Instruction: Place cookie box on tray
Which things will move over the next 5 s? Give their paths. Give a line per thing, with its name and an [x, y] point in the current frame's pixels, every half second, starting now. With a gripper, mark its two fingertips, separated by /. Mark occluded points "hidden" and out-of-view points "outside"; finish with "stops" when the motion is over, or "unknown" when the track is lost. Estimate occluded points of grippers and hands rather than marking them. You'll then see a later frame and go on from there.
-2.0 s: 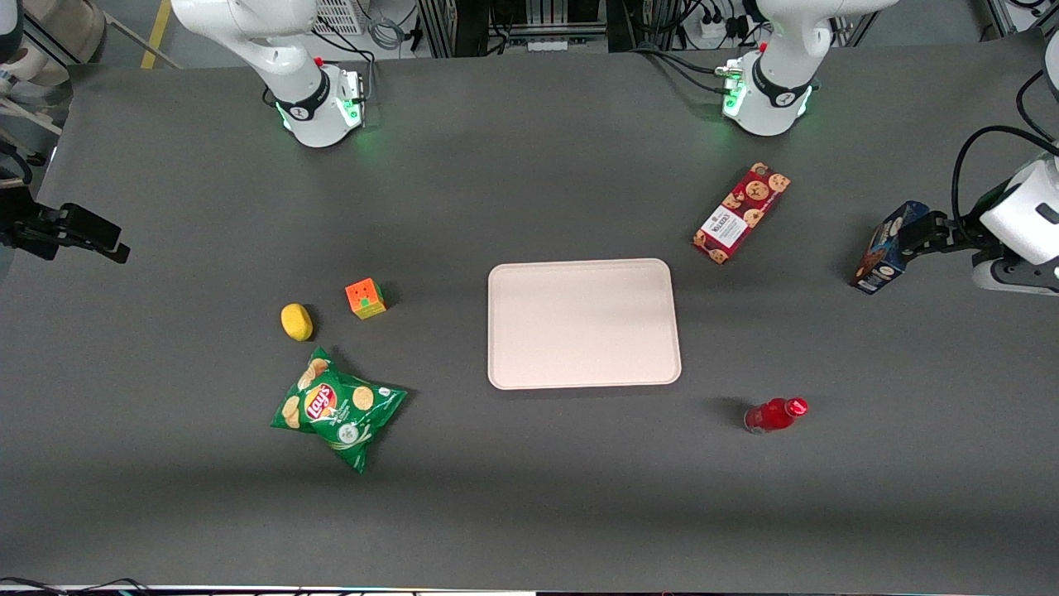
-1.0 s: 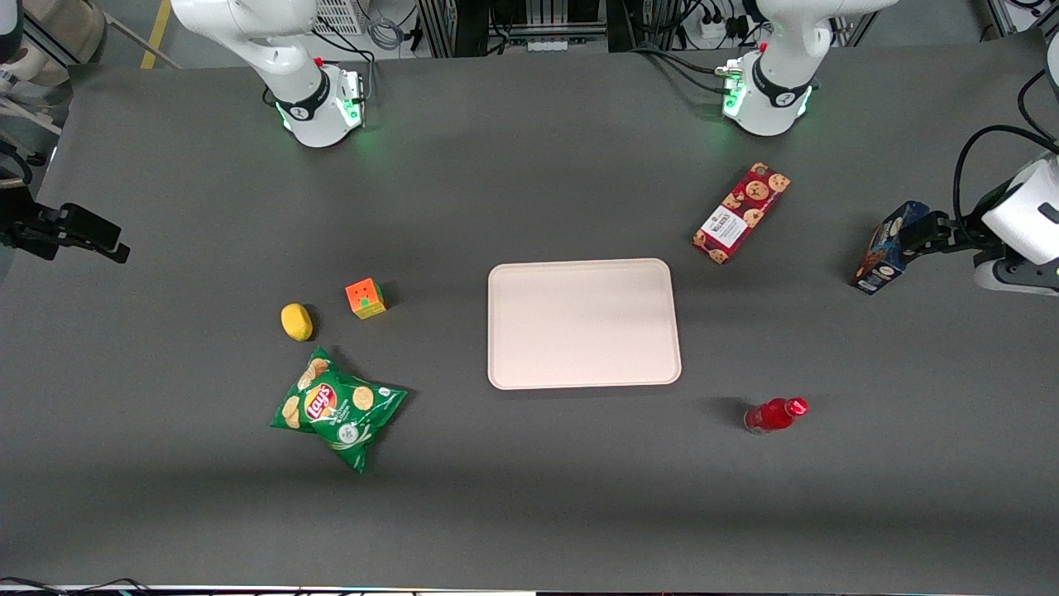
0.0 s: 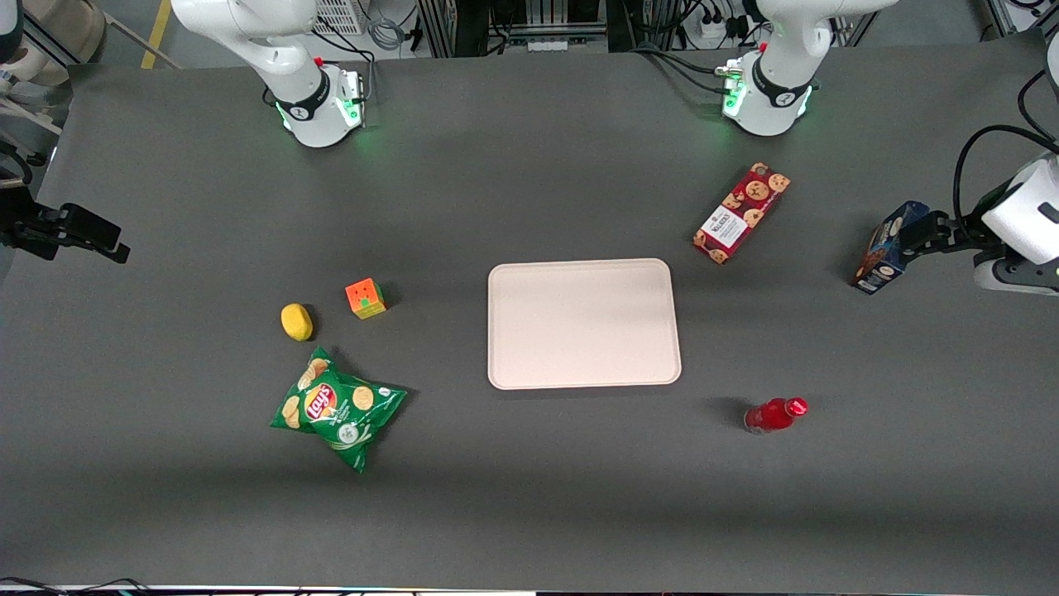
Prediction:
right gripper: [898, 230]/[897, 257] [911, 223]/[907, 252] [942, 203]/[935, 236] [936, 185]/[928, 215] [925, 178]/[922, 202] [913, 186]/[917, 208] [893, 196]/[906, 216] [891, 200]/[906, 220] [880, 208]/[904, 228] [872, 220]/[902, 238] [864, 230]/[900, 247]

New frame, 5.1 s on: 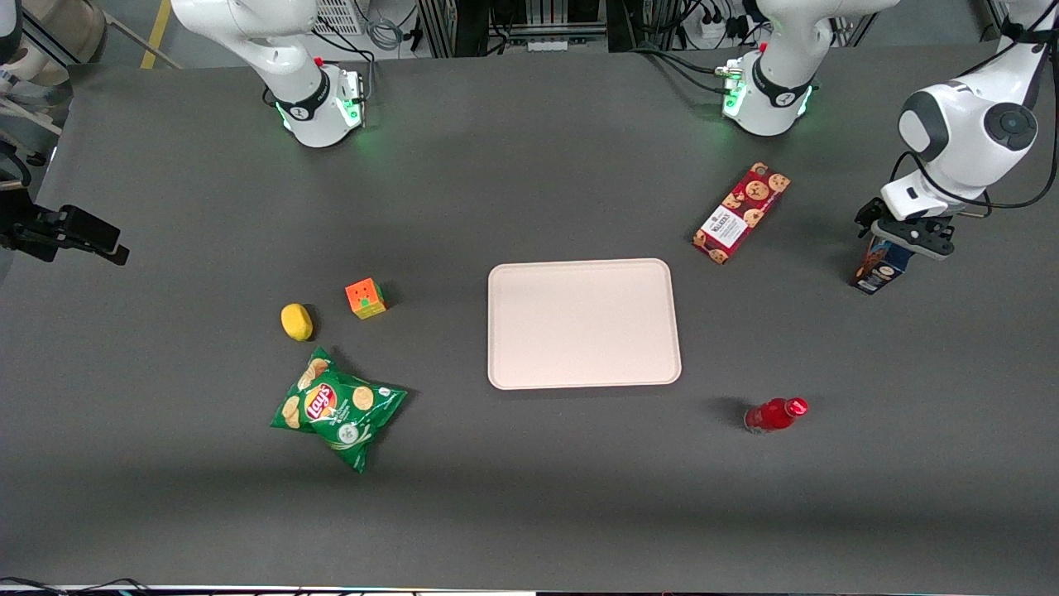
blue cookie box: [890, 247] [892, 248] [915, 253] [987, 252] [1032, 226] [931, 205] [795, 206] [703, 226] [663, 256] [662, 286] [657, 303]
right gripper: [862, 232]/[900, 248] [873, 234]/[903, 249] [907, 235]/[929, 250] [973, 233]/[991, 252] outside [935, 183]/[939, 208] [789, 185]/[798, 207] [692, 208]/[709, 222] [651, 241]/[673, 248] [648, 275]/[673, 278] [642, 296]/[669, 297]

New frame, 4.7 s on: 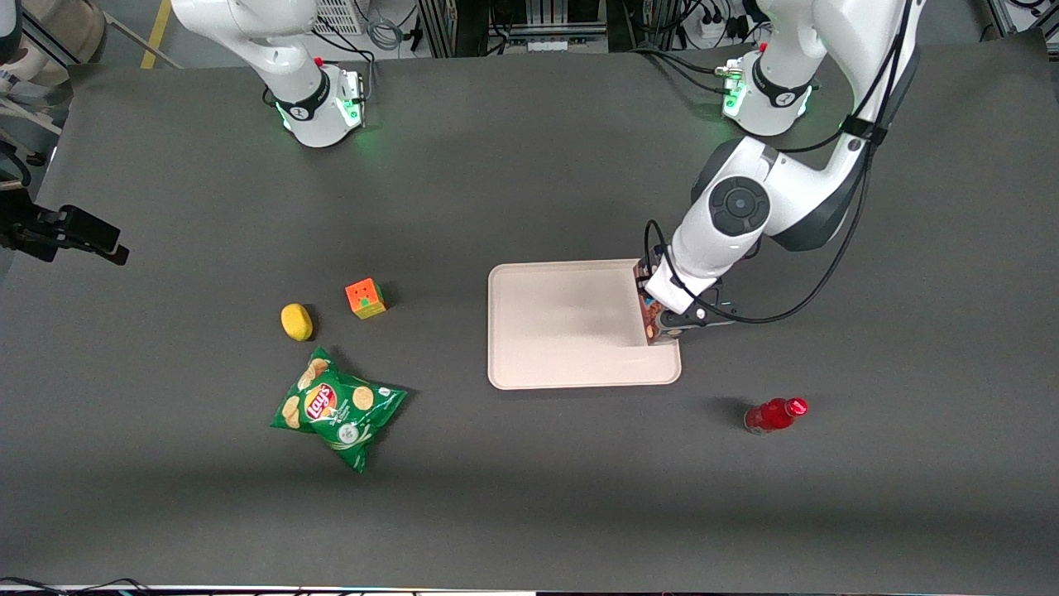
right gripper: [647, 285]/[673, 288] [639, 303]/[667, 303] [637, 305]/[670, 305] [630, 306]/[675, 305] [627, 306]/[677, 305] [667, 247]/[693, 270] [771, 226]/[783, 254] [854, 214]/[857, 245] stops

